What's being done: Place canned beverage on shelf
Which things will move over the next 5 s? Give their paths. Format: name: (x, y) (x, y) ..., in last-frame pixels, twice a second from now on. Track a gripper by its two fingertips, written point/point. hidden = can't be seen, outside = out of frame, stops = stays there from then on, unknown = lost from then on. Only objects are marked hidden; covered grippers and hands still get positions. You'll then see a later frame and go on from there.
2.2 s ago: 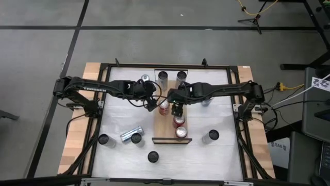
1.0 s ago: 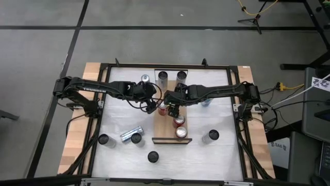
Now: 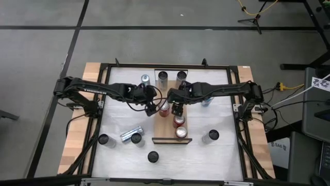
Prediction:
red soda can: (164, 109) (168, 110) (172, 110) (172, 110) (175, 110) (176, 110) (177, 110) stops
robot's left gripper: (153, 96)/(158, 106) (159, 96)/(164, 106) (160, 94)/(165, 104) (158, 96)/(163, 106) (166, 97)/(171, 107) (164, 97)/(170, 106) (166, 97)/(172, 106) (168, 97)/(174, 106) (164, 98)/(170, 107) (168, 100)/(174, 108) (161, 96)/(167, 104)
robot's right gripper: (174, 104)/(178, 93) (181, 103)/(185, 91) (183, 100)/(187, 88) (188, 97)/(193, 84) (193, 93)/(198, 81) stops

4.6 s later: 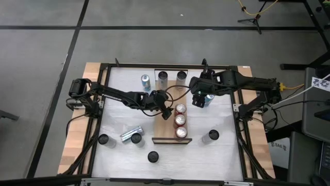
robot's left gripper: (167, 100)/(173, 109) (160, 96)/(166, 104) (148, 81)/(155, 88) (137, 65)/(146, 69) (133, 61)/(143, 64) (139, 67)/(148, 71) (141, 73)/(151, 77) (140, 75)/(150, 79) (141, 78)/(151, 82) (141, 78)/(150, 82) (144, 81)/(150, 84)
robot's right gripper: (193, 93)/(197, 81) (194, 95)/(198, 82) (195, 99)/(198, 86) (189, 98)/(194, 85) stops

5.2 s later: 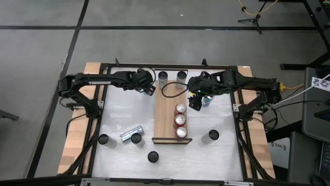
slim blue and silver can: (144, 84) (149, 102) (156, 119) (158, 128) (159, 129) stops
robot's left gripper: (144, 82)/(149, 86) (146, 95)/(149, 100) (156, 113)/(157, 120) (158, 125)/(158, 132) (159, 125)/(158, 133) stops

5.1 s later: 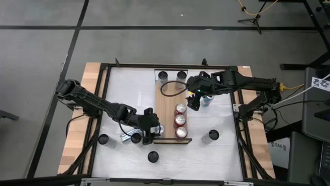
robot's left gripper: (160, 124)/(160, 135) (160, 127)/(160, 137) (160, 125)/(159, 135) (160, 114)/(161, 124) (161, 107)/(163, 117) (161, 105)/(164, 114) stops
robot's right gripper: (186, 98)/(191, 86) (186, 98)/(191, 86) (188, 98)/(193, 86) (202, 103)/(204, 90) (215, 106)/(213, 93) (217, 104)/(212, 93) (213, 100)/(209, 89) (210, 101)/(206, 91) (211, 101)/(207, 91) (211, 102)/(207, 91) (214, 102)/(210, 93)

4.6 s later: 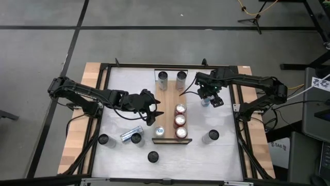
slim blue and silver can: (207, 100) (207, 100) (207, 100) (207, 100) (204, 93) (202, 87) (192, 87) (177, 92) (167, 101) (165, 103) (164, 104)
robot's left gripper: (161, 103)/(164, 112) (161, 103)/(164, 112) (161, 103)/(164, 112) (161, 102)/(164, 112) (161, 102)/(164, 112) (161, 102)/(164, 112) (166, 100)/(168, 111) (164, 97)/(166, 109) (160, 96)/(162, 107) stops
robot's right gripper: (211, 102)/(207, 91) (213, 102)/(210, 93) (210, 102)/(209, 95) (207, 103)/(210, 96) (206, 100)/(210, 94) (205, 90)/(211, 85) (196, 83)/(201, 79) (180, 93)/(184, 87) (170, 104)/(174, 98) (168, 105)/(171, 100) (167, 105)/(171, 100)

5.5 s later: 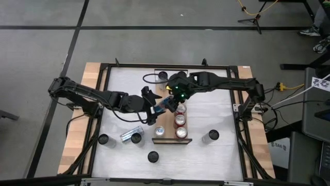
slim blue and silver can: (164, 105) (162, 106) (160, 107) (160, 107) (160, 107) (160, 107) (160, 107) (159, 105) (157, 104) stops
robot's left gripper: (162, 98)/(166, 111) (162, 98)/(165, 112) (162, 99)/(165, 113) (162, 100)/(165, 113) (162, 102)/(164, 113) (162, 103)/(164, 111) (163, 102)/(165, 110) (160, 98)/(162, 106) (156, 98)/(158, 106) (158, 100)/(160, 109) (159, 97)/(160, 105)
robot's right gripper: (166, 106)/(170, 101) (164, 108)/(169, 103) (161, 108)/(166, 104) (162, 108)/(167, 105) (163, 109)/(168, 105) (162, 109)/(168, 104) (163, 106)/(169, 101) (166, 98)/(171, 93) (165, 91)/(170, 85) (174, 88)/(181, 81) (167, 95)/(173, 89)

